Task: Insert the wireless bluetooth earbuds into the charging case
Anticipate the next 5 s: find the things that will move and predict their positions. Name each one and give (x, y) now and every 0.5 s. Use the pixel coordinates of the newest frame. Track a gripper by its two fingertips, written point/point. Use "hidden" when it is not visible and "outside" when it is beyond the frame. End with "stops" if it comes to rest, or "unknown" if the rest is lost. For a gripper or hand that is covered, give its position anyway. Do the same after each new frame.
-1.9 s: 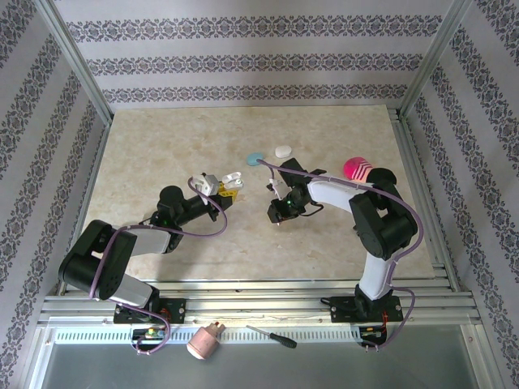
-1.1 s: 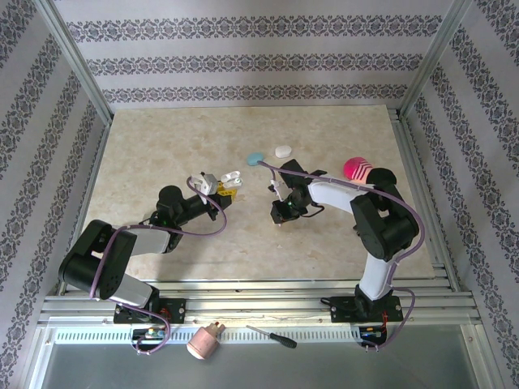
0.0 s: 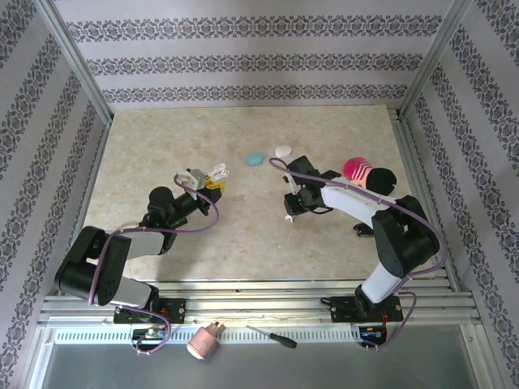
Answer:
white charging case: (218, 173) (218, 173) (218, 173) (219, 173) (218, 173) (211, 169) (205, 166) (203, 164) (205, 166) (207, 168) (209, 169)
white earbud: (289, 218) hidden hidden hidden (286, 212) hidden hidden hidden (297, 212) (297, 214) (300, 218)
robot's left gripper: (219, 179)/(222, 182) (218, 179)/(222, 182) (219, 179)/(222, 182) (220, 180)/(223, 183) (220, 180)/(223, 183) (214, 176)/(218, 179) (206, 171)/(210, 174) (203, 169)/(207, 172) (207, 173)/(211, 176) stops
robot's right gripper: (291, 208)/(299, 206) (287, 217)/(292, 217) (288, 218)/(292, 218) (287, 216)/(291, 215) (291, 215)/(292, 215) (307, 205)/(308, 204) (306, 209)/(307, 208) (287, 212)/(296, 205) (291, 208)/(303, 204) (285, 209)/(294, 206) (291, 214)/(302, 212)

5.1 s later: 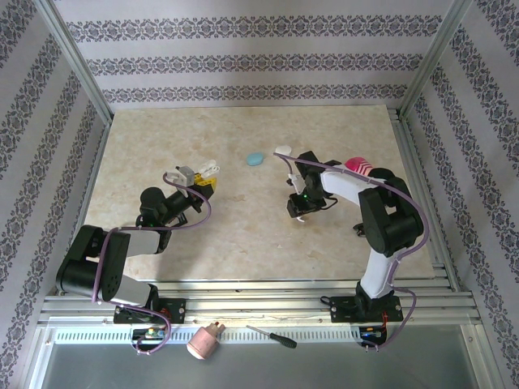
white charging case: (209, 169) (209, 169) (208, 168) (208, 168) (209, 169) (210, 171) (217, 176) (233, 185) (240, 192) (242, 196) (242, 196)
robot's left gripper: (210, 176)/(214, 178) (210, 175)/(214, 177) (210, 175)/(214, 178) (210, 174)/(213, 177) (211, 175)/(214, 178) (211, 177)/(215, 179) (216, 181)/(219, 184) (234, 190)/(236, 194) (242, 199)/(244, 203) stops
robot's right gripper: (293, 214)/(302, 212) (293, 222)/(303, 220) (291, 212)/(301, 209) (290, 217)/(300, 215) (292, 221)/(299, 220) (293, 222)/(298, 221) (292, 203)/(295, 202) (269, 187)/(271, 184) (251, 180)/(253, 177) (241, 188)/(242, 185) (242, 189)/(242, 187)

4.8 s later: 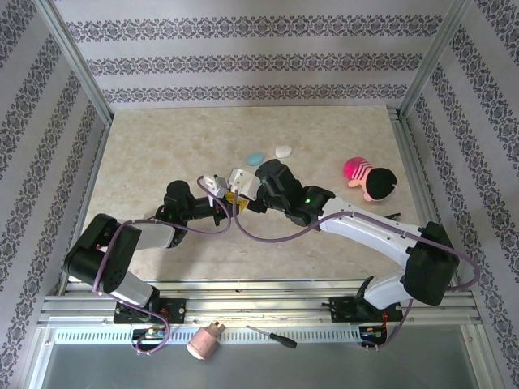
white charging case: (242, 196) hidden hidden hidden hidden (243, 199) (243, 200) (243, 201) (243, 202) (248, 198) (257, 192)
robot's left gripper: (244, 197)/(246, 201) (244, 196)/(246, 200) (245, 196)/(246, 199) (244, 194)/(246, 198) (243, 197)/(245, 202) (243, 201)/(245, 206) (244, 202)/(245, 207) (244, 204)/(245, 209) stops
robot's right gripper: (242, 188)/(243, 186) (241, 190)/(242, 188) (240, 194)/(242, 188) (248, 191)/(257, 176) (244, 175)/(262, 163) (245, 186)/(262, 176) (249, 195)/(263, 182) (253, 182)/(265, 171) (247, 200)/(257, 187) (249, 211)/(252, 199) (249, 208)/(251, 204)

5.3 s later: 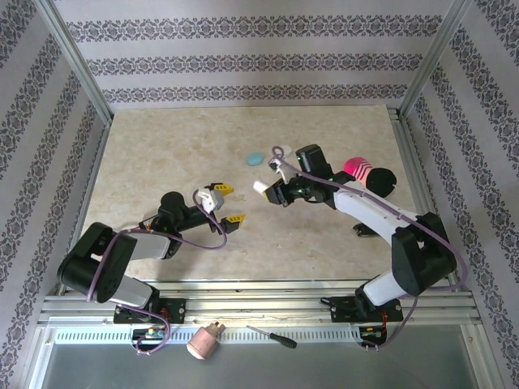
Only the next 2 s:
white charging case: (262, 188) (274, 194) (278, 200) stops
robot's left gripper: (233, 191)/(244, 214) (236, 191)/(244, 218) (217, 180)/(235, 204) (165, 182)/(193, 189) (155, 185)/(182, 186)
robot's right gripper: (265, 194)/(268, 192) (277, 202)/(280, 202) (284, 188)/(302, 189) (324, 172)/(352, 169) (336, 178)/(364, 178)

